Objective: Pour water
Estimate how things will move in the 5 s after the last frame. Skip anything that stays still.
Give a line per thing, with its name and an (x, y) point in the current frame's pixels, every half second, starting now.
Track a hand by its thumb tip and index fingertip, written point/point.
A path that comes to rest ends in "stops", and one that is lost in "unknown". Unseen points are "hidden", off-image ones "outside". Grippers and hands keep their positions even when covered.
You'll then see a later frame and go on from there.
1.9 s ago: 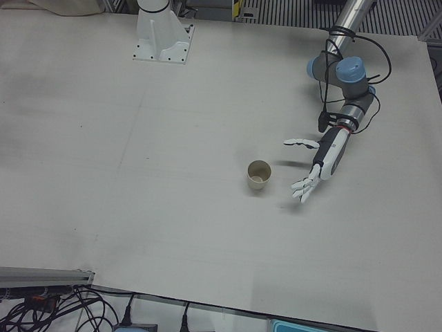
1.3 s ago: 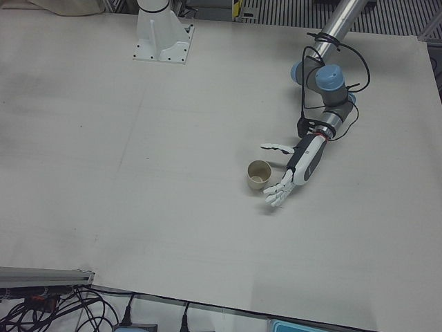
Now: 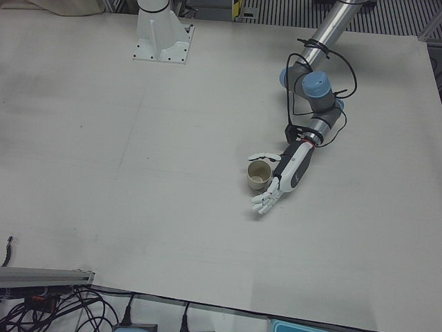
beige cup: (259, 175) (259, 175) (258, 174) (256, 171) (251, 163) (246, 154) stops
right robot hand: (248, 159)/(251, 200) (247, 161)/(251, 193) (245, 163)/(250, 187) (243, 161)/(248, 180) (238, 152)/(244, 172) (233, 142)/(239, 164) stops

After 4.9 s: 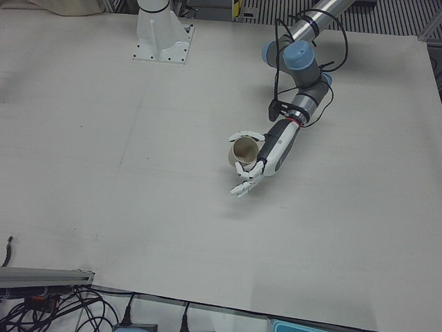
beige cup: (243, 153) (247, 155) (250, 156) (239, 156) (220, 153) (165, 139) (110, 126) (93, 121) (104, 124) (151, 140) (207, 150)
white pitcher: hidden hidden hidden hidden hidden hidden (6, 93) (27, 93) (47, 94) hidden hidden
right robot hand: (229, 140)/(236, 163) (233, 142)/(241, 164) (236, 144)/(244, 166) (224, 142)/(232, 165) (207, 139)/(212, 162) (156, 124)/(152, 148) (106, 109)/(93, 134) (90, 103)/(73, 128) (98, 107)/(83, 131) (138, 124)/(132, 148) (193, 136)/(192, 158)

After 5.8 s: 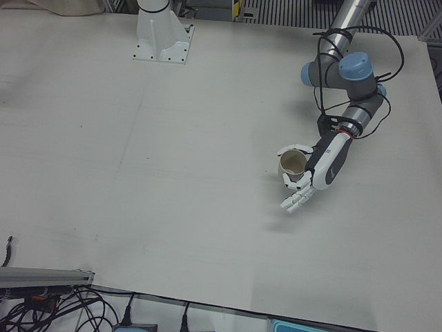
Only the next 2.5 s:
beige cup: (292, 165) (299, 169) (306, 172) stops
right robot hand: (278, 154)/(285, 174) (285, 158)/(292, 177) (292, 163)/(299, 180) (294, 156)/(300, 189) (296, 148)/(301, 199) (297, 143)/(301, 204)

